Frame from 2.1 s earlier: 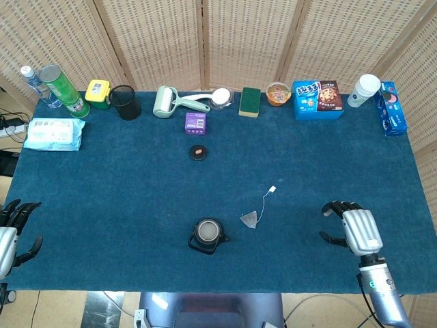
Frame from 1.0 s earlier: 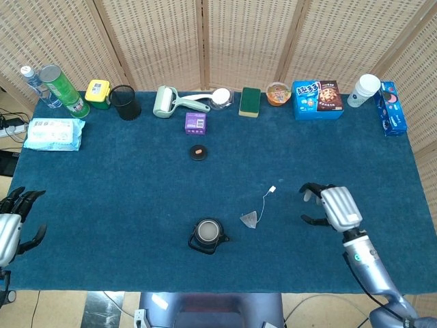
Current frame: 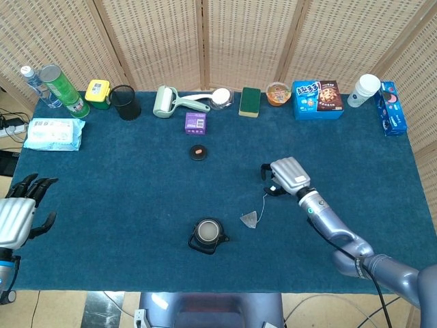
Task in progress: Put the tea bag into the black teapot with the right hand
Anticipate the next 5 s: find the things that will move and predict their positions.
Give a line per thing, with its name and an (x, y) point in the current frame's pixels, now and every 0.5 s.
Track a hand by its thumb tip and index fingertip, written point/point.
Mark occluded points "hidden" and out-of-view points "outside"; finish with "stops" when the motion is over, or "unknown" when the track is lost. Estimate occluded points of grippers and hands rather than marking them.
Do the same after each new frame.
left robot hand: (54, 213)/(58, 179) (55, 213)/(59, 179) (55, 213)/(59, 180) (57, 214)/(60, 181) (57, 213)/(60, 181) (56, 214)/(60, 181) (55, 214)/(59, 182) (54, 214)/(58, 182) (54, 215)/(57, 182) (51, 217)/(53, 184) (47, 220)/(48, 187)
right robot hand: (265, 189)/(264, 179) (265, 187)/(264, 182) (267, 187)/(265, 182) (270, 188)/(268, 184) (272, 188)/(270, 185) (272, 189)/(271, 186) (272, 189)/(271, 186) (272, 188)/(272, 185) (270, 188)/(270, 185) (265, 192)/(265, 189) (259, 199)/(259, 196)

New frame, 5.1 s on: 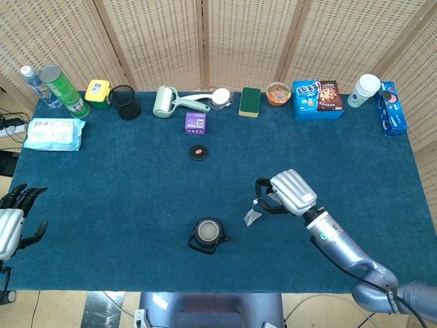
pyramid tea bag with string: (251, 217) (230, 226) (232, 230) (223, 231) (218, 234) (209, 235) (207, 233) stops
left robot hand: (46, 221)/(47, 188) (36, 223)/(37, 189) (34, 224)/(34, 191) (32, 226)/(31, 193) (27, 229)/(26, 196) (22, 230)/(21, 198) (20, 231)/(19, 198) (23, 230)/(22, 198) (29, 230)/(30, 198) (36, 229)/(37, 197) (39, 229)/(41, 196)
right robot hand: (258, 200)/(258, 197) (245, 212)/(245, 208) (238, 216)/(238, 212) (230, 219)/(230, 216) (220, 223)/(219, 219) (213, 224)/(211, 220) (212, 221)/(211, 217) (218, 219)/(217, 215) (231, 222)/(230, 218) (248, 222)/(244, 214) (261, 223)/(249, 205)

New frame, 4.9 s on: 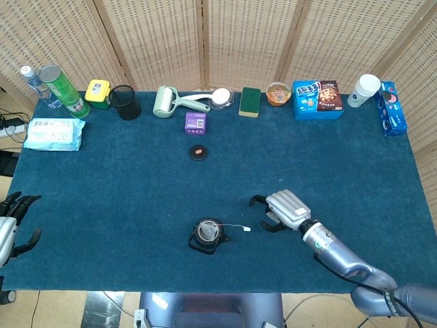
right robot hand: (261, 223)/(250, 205) (260, 223)/(244, 204) (251, 232)/(232, 222) (242, 235)/(218, 223) (235, 238)/(212, 227) (232, 240)/(210, 229) (231, 241)/(210, 231) (231, 243)/(208, 232) (232, 244)/(210, 233) (234, 242)/(211, 232) (239, 232)/(217, 217)

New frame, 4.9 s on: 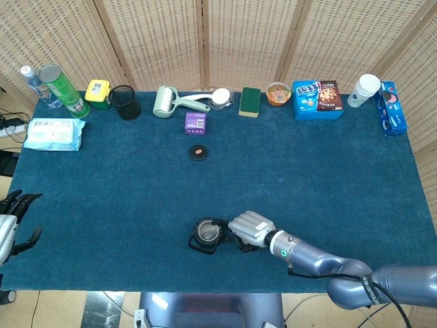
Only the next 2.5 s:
left robot hand: (40, 227)/(42, 194) (46, 229)/(47, 197) (40, 229)/(40, 197) (39, 236)/(36, 204) (42, 241)/(41, 209) (46, 243)/(45, 211)
right robot hand: (234, 236)/(211, 223) (262, 213)/(240, 193) (298, 195)/(284, 169) (342, 202)/(334, 181) (360, 218)/(353, 201) (364, 223)/(357, 208)

